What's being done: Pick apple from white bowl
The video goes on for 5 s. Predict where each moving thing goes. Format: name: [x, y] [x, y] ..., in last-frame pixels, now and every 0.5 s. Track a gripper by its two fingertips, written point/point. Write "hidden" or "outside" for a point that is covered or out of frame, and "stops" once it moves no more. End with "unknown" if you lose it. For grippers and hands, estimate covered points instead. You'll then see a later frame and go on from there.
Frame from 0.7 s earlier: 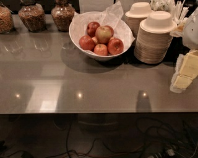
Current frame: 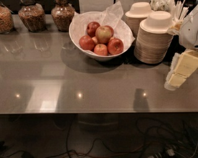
robot gripper with yellow fingers: [169, 88]/[168, 31] [147, 77]/[153, 24] [131, 66]/[140, 17] [119, 57]/[127, 11] [111, 51]/[117, 10] [103, 47]/[107, 10] [101, 44]/[104, 15] [99, 43]/[103, 19] [99, 44]/[104, 23] [100, 43]/[105, 26] [101, 42]/[106, 25]

